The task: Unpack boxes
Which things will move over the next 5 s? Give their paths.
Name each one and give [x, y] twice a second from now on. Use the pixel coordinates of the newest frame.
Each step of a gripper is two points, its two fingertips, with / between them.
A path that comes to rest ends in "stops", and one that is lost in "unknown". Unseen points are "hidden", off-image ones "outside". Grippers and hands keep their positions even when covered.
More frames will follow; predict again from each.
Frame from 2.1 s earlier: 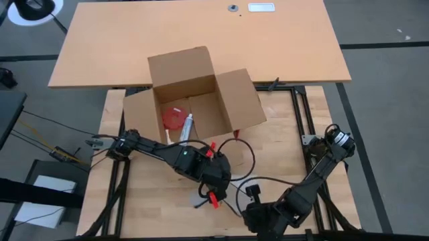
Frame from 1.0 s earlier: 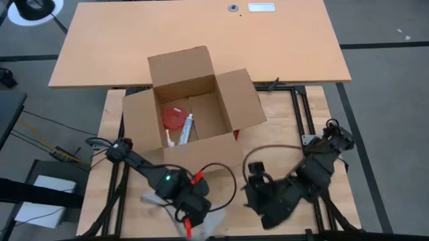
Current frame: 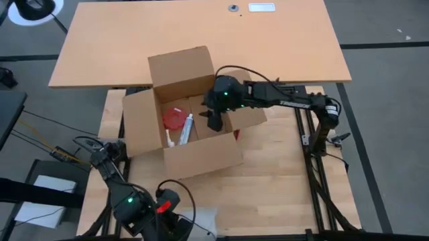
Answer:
white mesh zipper pouch: [181, 226] [183, 225] [184, 225] [186, 222] [197, 205] [208, 191] [221, 186] [231, 182] stops
robot's left gripper: [176, 222]/[176, 222] [177, 220]/[177, 220] [178, 222]/[178, 222] [178, 220]/[178, 220] [185, 207]/[185, 208] [211, 181]/[211, 181] [229, 179]/[231, 183] [234, 191]/[237, 198] [223, 130]/[228, 135] [191, 105]/[198, 111] [183, 124]/[190, 130]
robot's right gripper: [200, 115]/[201, 106] [188, 119]/[190, 111] [191, 125]/[194, 119] [190, 128]/[193, 122] [194, 109]/[195, 102] [222, 91]/[222, 82] [255, 91]/[255, 82] [268, 92]/[267, 83] [264, 89]/[265, 80] [256, 93]/[258, 86] [250, 98]/[253, 92]

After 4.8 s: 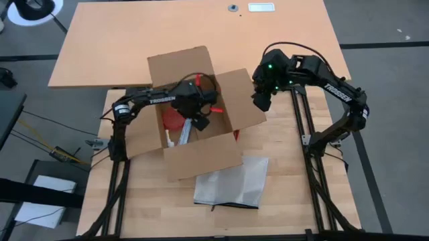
open cardboard box: [194, 112] [194, 112] [198, 112] [199, 111] [201, 109] stops
white mesh zipper pouch: [231, 182] [231, 182] [231, 182] [231, 182] [231, 182] [231, 182] [231, 182] [229, 176] [228, 174] [229, 176] [230, 179]
white and blue tube: [186, 131] [186, 131] [188, 130] [204, 150] [219, 170] [233, 200] [243, 224] [243, 210] hidden hidden hidden
round red sponge: [174, 118] [174, 118] [178, 117] [181, 115] [183, 112] stops
small white toothbrush head: [169, 139] [169, 139] [174, 136] [174, 133] [174, 129] stops
robot's left gripper: [186, 118]/[193, 124] [183, 130]/[190, 135] [188, 129]/[193, 134] [200, 118]/[201, 120] [222, 127]/[223, 129] [228, 205]/[227, 209] [247, 223]/[246, 226] [246, 202]/[245, 204] [231, 186]/[231, 188] [230, 185]/[231, 191] [236, 201]/[237, 210]
robot's right gripper: [252, 97]/[254, 91] [250, 98]/[253, 92] [250, 97]/[253, 92] [260, 95]/[262, 89] [280, 113]/[280, 107] [276, 140]/[276, 133] [273, 145]/[273, 139] stops

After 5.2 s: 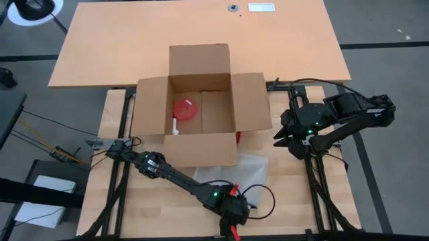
white mesh zipper pouch: [230, 179] [230, 180] [230, 181] [229, 180] [224, 174] [222, 172] [221, 170] stops
white and blue tube: hidden hidden [227, 192] [227, 191] [224, 187] [223, 185] [222, 182] [220, 176] [220, 175] stops
robot's left gripper: [234, 209]/[234, 219] [219, 225]/[221, 235] [192, 223]/[194, 233] [187, 223]/[189, 234] [187, 220]/[188, 231] [187, 218]/[188, 229] [187, 217]/[189, 227] [188, 216]/[189, 227] [184, 217]/[185, 228] [200, 146]/[207, 154] [192, 99]/[200, 106]
robot's right gripper: [274, 146]/[274, 139] [271, 174]/[270, 167] [246, 205]/[248, 200] [244, 211]/[244, 211] [244, 200]/[244, 199] [233, 202]/[233, 201] [229, 192]/[229, 192] [226, 173]/[226, 173] [239, 214]/[239, 213] [252, 172]/[252, 172] [259, 121]/[261, 117]

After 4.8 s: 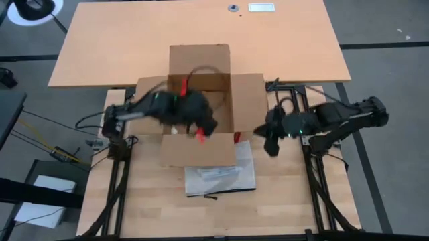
round red sponge: hidden [184, 110] [184, 110] [184, 110] [187, 103] [207, 86] [231, 88] [252, 126] [262, 147] [265, 151] [268, 148]
robot's left gripper: [198, 110]/[205, 116] [191, 99]/[199, 105] [184, 106]/[192, 112] [188, 110]/[195, 116] [190, 107]/[195, 113] [208, 85]/[213, 91] [235, 94]/[239, 102] [255, 133]/[254, 143] [262, 156]/[258, 166] [265, 158]/[260, 168] [254, 145]/[253, 155]
robot's right gripper: [254, 132]/[254, 130] [263, 115]/[267, 109] [263, 123]/[268, 117] [263, 124]/[268, 119] [264, 124]/[268, 119] [266, 119]/[270, 114] [269, 121]/[271, 115] [267, 138]/[261, 126] [273, 145]/[260, 133] [271, 152]/[264, 146] [274, 143]/[269, 138]

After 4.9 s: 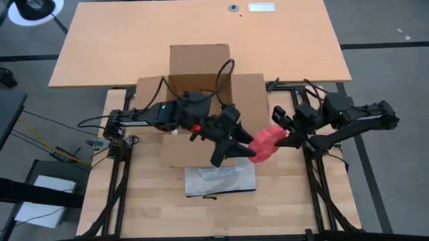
round red sponge: [267, 144] [272, 162] [265, 194] [242, 215] [235, 212] [233, 205] [232, 199] [232, 195] [232, 190] [229, 183] [224, 175]
robot's left gripper: [258, 145]/[256, 155] [218, 147]/[222, 157] [201, 160]/[206, 171] [196, 171]/[199, 184] stops
robot's right gripper: [274, 144]/[269, 139] [277, 154]/[273, 150] [273, 195]/[272, 191] [244, 213]/[245, 212] [234, 210]/[236, 210] [235, 196]/[239, 197] [246, 198]/[250, 192] [258, 232]/[257, 223] [239, 218]/[239, 212] [238, 216]/[238, 211] [231, 201]/[232, 197]

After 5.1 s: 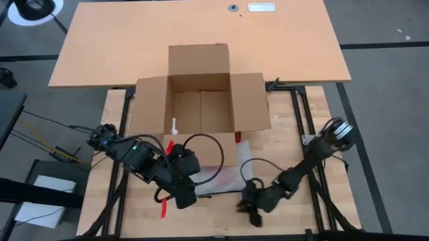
small white toothbrush head: [174, 127] hidden [174, 127] [173, 127] [169, 128] [171, 127] [170, 127] [170, 127] hidden [175, 118] [174, 114]
robot's left gripper: [195, 171]/[198, 184] [210, 123]/[218, 130] [204, 102]/[211, 109] [189, 115]/[193, 123] [163, 127]/[164, 135] [183, 119]/[185, 127] [180, 119]/[182, 127] [168, 120]/[169, 129] [171, 120]/[171, 128] [184, 111]/[185, 119] [177, 111]/[179, 118]
robot's right gripper: [237, 212]/[237, 207] [258, 164]/[259, 160] [264, 132]/[268, 126] [255, 135]/[260, 129] [252, 141]/[256, 135] stops

